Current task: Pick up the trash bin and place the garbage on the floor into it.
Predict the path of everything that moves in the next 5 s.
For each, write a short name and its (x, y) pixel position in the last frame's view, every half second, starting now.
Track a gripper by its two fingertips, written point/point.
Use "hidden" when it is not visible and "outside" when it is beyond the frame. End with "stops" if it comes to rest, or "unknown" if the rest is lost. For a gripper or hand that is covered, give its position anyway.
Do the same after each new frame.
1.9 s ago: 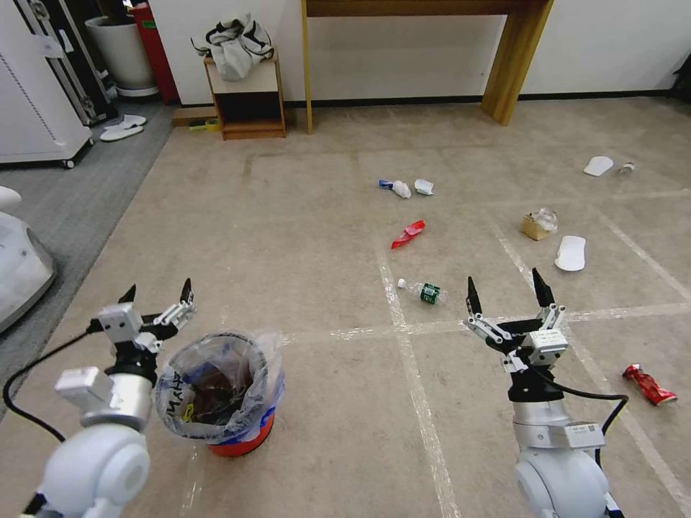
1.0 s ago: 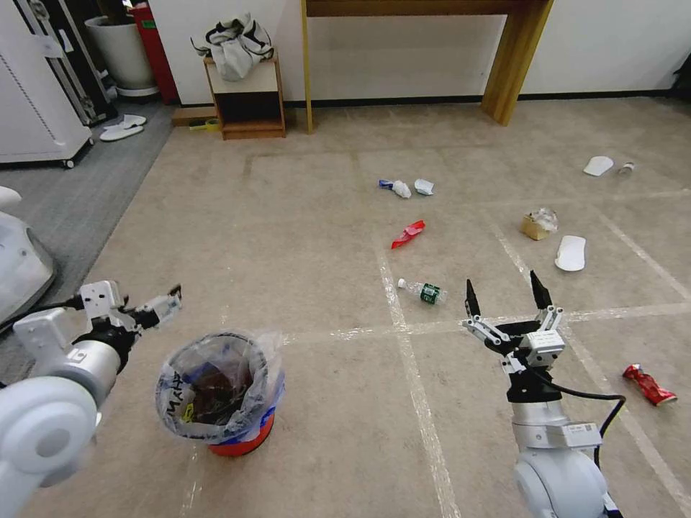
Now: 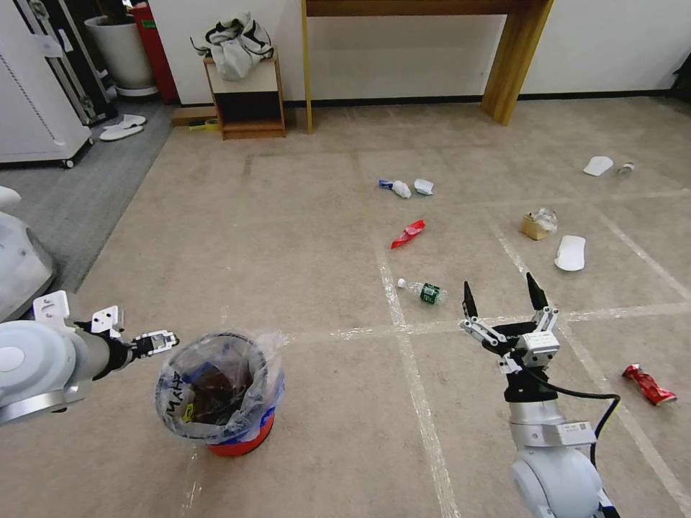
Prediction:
robot's left gripper: (134, 359)/(180, 342) (141, 370)/(185, 354) (118, 380)/(162, 361) (123, 398)/(166, 378) (137, 380)/(179, 362) (133, 367)/(178, 351) (138, 388)/(183, 372) (130, 395)/(174, 378) (137, 403)/(181, 388) (137, 408)/(180, 392) (153, 406)/(171, 399)

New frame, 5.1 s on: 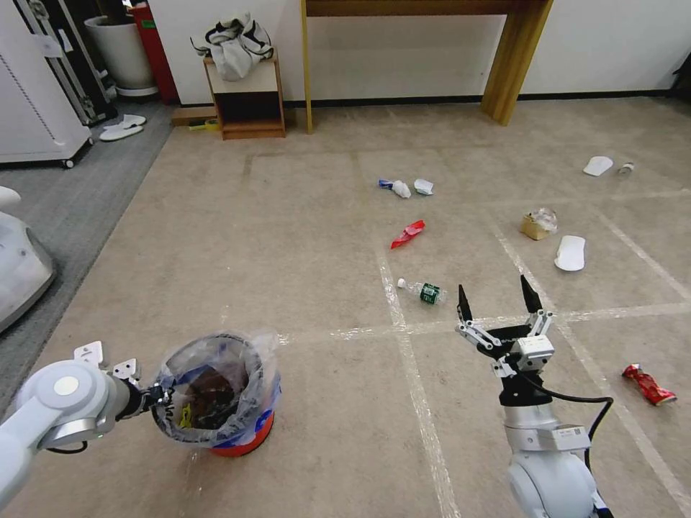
red trash bin with plastic liner: (217, 394) (222, 395) (230, 378) (234, 348) (239, 357) (240, 362) (239, 363) (238, 360) (235, 358) (232, 354) (229, 351)
clear plastic bottle with green label: (423, 291) (423, 291) (423, 291) (423, 291) (423, 291) (424, 294) (427, 303) (432, 319) (437, 340) (445, 370) (453, 408)
robot's left gripper: (158, 407)/(170, 401) (170, 410)/(173, 409) (177, 395)/(179, 394) (174, 354)/(176, 353) (176, 361)/(178, 360) (180, 365)/(183, 364) (180, 365)/(182, 363) (179, 364)/(182, 362) (178, 362)/(180, 361) (174, 359)/(176, 358) (172, 355)/(174, 354)
robot's right gripper: (525, 280)/(463, 289) (526, 282)/(463, 291) (527, 286)/(466, 293) (545, 291)/(484, 292) (561, 307)/(495, 304) (562, 314)/(494, 311) (559, 314)/(491, 312) (559, 311)/(492, 310) stops

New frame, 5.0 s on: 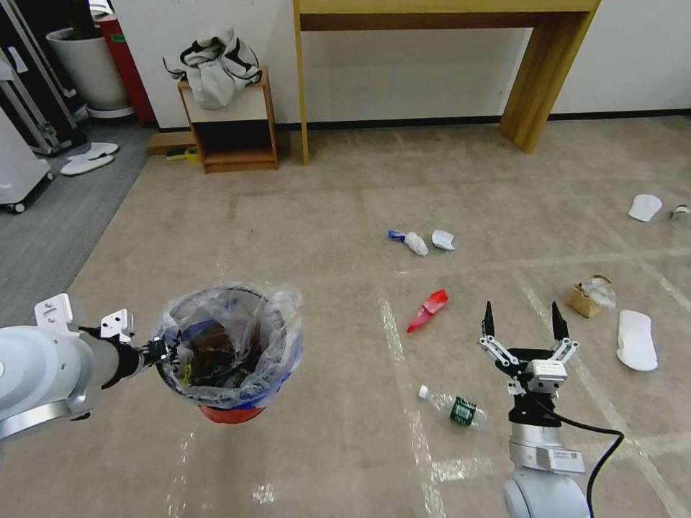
red trash bin with plastic liner: (229, 351) (227, 348) (228, 348) (231, 351) (231, 351) (230, 349) (224, 349) (218, 346) stops
clear plastic bottle with green label: (453, 408) (460, 432) (446, 424) (410, 410) (390, 405) (390, 405) (390, 406) (389, 414) (393, 434) (396, 455) (397, 471)
robot's left gripper: (172, 355)/(174, 354) (171, 353)/(173, 352) (172, 354)/(174, 353) (175, 357)/(177, 355) (173, 357)/(176, 356) (174, 355)/(177, 354) (167, 358)/(170, 357) (160, 355)/(163, 354) stops

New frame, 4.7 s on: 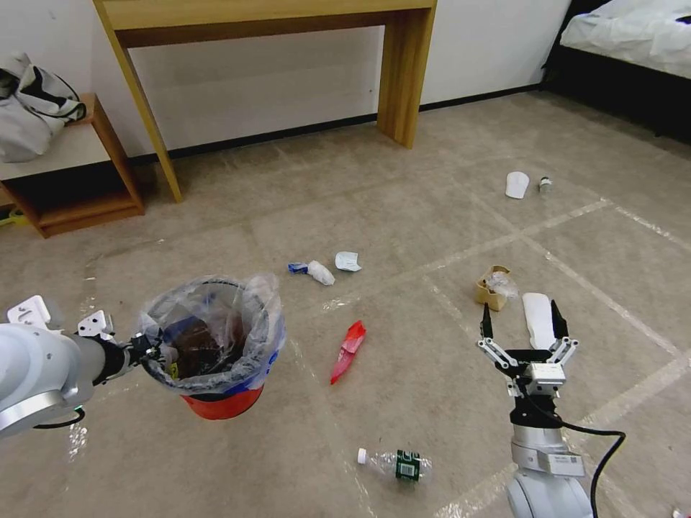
red trash bin with plastic liner: (213, 345) (213, 345) (215, 349) (219, 361) (221, 371) (221, 377) (221, 381) stops
clear plastic bottle with green label: (396, 464) (398, 475) (399, 481) stops
robot's left gripper: (155, 354)/(158, 353) (158, 355)/(160, 354) (163, 358)/(166, 357) (165, 373)/(168, 371) (168, 383)/(171, 381) (164, 389)/(167, 387) (166, 391)/(169, 390) stops
robot's right gripper: (555, 306)/(488, 307) (555, 296)/(488, 301) (516, 273)/(467, 303) (462, 352)/(448, 402) (441, 406)/(439, 461) (419, 413)/(417, 464) (415, 428)/(409, 480) (417, 443)/(411, 496) (423, 450)/(418, 503) (428, 450)/(421, 501) (430, 452)/(423, 503)

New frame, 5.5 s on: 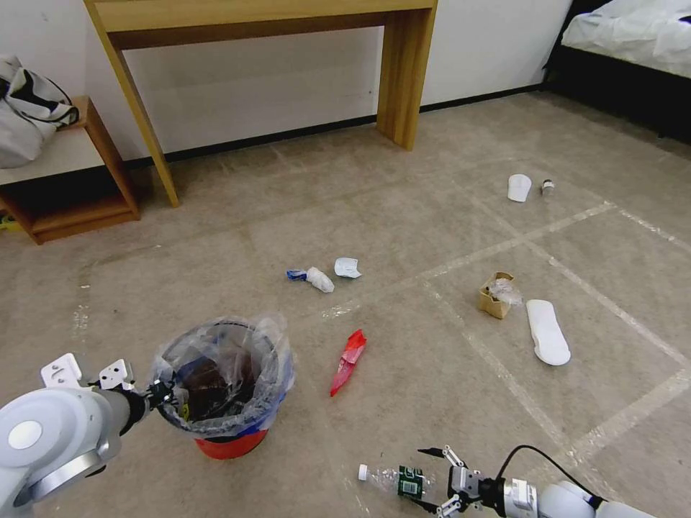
clear plastic bottle with green label: (399, 481) (399, 481) (399, 481) (399, 481) (397, 480) (394, 479) (393, 477) (393, 471) (419, 420) (458, 333) (439, 222)
robot's right gripper: (421, 451)/(414, 499) (418, 453)/(411, 502) (416, 456)/(409, 504) (417, 456)/(410, 503) (415, 453)/(408, 499) (407, 452)/(399, 497) (403, 458)/(397, 498) (398, 463)/(395, 481) (404, 446)/(401, 461) (467, 340)/(460, 353) (461, 212)/(448, 228)

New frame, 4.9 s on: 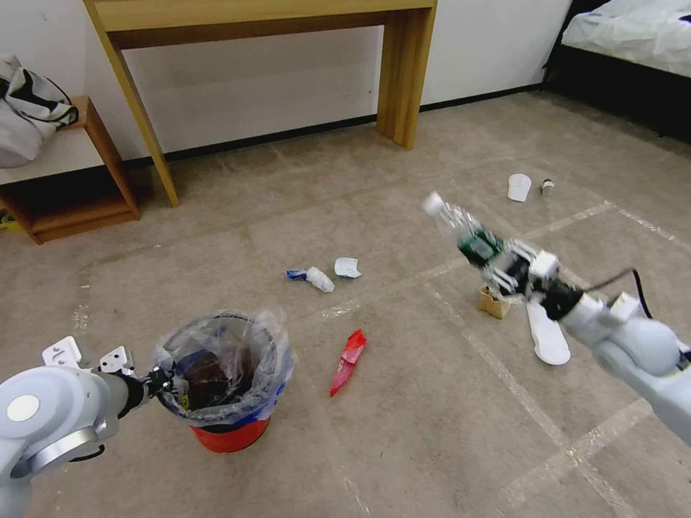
red trash bin with plastic liner: (222, 379) (230, 377) (232, 372) (234, 373) (224, 370) (221, 367) (221, 364) stops
clear plastic bottle with green label: (470, 237) (316, 160) (198, 195) (188, 267) (258, 278) (267, 277) (255, 281) (253, 292) (258, 304) (253, 321) (253, 337)
robot's left gripper: (169, 386)/(171, 384) (175, 384)/(177, 382) (177, 379)/(179, 377) (179, 379)/(181, 377) (169, 378)/(171, 376) (167, 376)/(169, 375) (166, 371)/(168, 370) stops
robot's right gripper: (477, 235)/(465, 250) (331, 165)/(316, 183) (218, 199)/(203, 218) (204, 265)/(192, 283) (281, 277)/(273, 293) (287, 269)/(283, 289) (267, 272)/(265, 293) (271, 279)/(269, 297) (270, 293)/(269, 312) (265, 312)/(264, 331) (264, 326)/(264, 345)

